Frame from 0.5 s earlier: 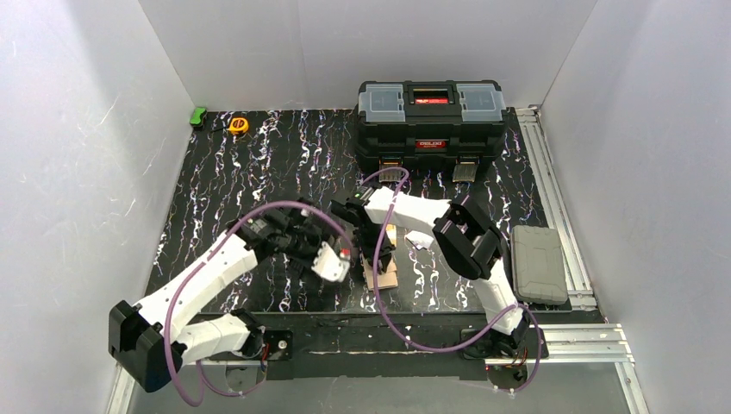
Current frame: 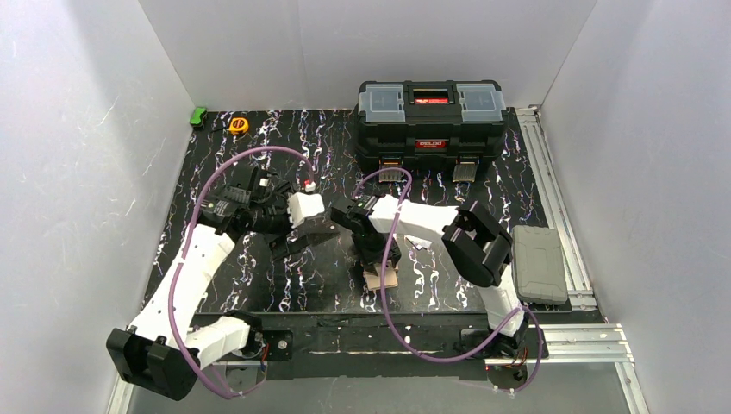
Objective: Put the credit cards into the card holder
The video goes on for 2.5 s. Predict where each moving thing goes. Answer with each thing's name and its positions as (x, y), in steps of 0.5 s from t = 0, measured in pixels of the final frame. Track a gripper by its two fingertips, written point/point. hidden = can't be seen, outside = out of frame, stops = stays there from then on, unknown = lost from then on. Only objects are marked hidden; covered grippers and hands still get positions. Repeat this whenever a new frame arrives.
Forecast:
left gripper: (329, 238)/(339, 231) (292, 233)/(310, 211) (285, 227)/(301, 201) (279, 227)/(284, 205) (280, 233)/(285, 213) (281, 234)/(286, 217)
right gripper: (376, 271)/(387, 269) (364, 224)/(383, 221) (438, 212)/(454, 216) (483, 217)/(503, 221) (484, 208)/(504, 215) (480, 218)/(503, 225)

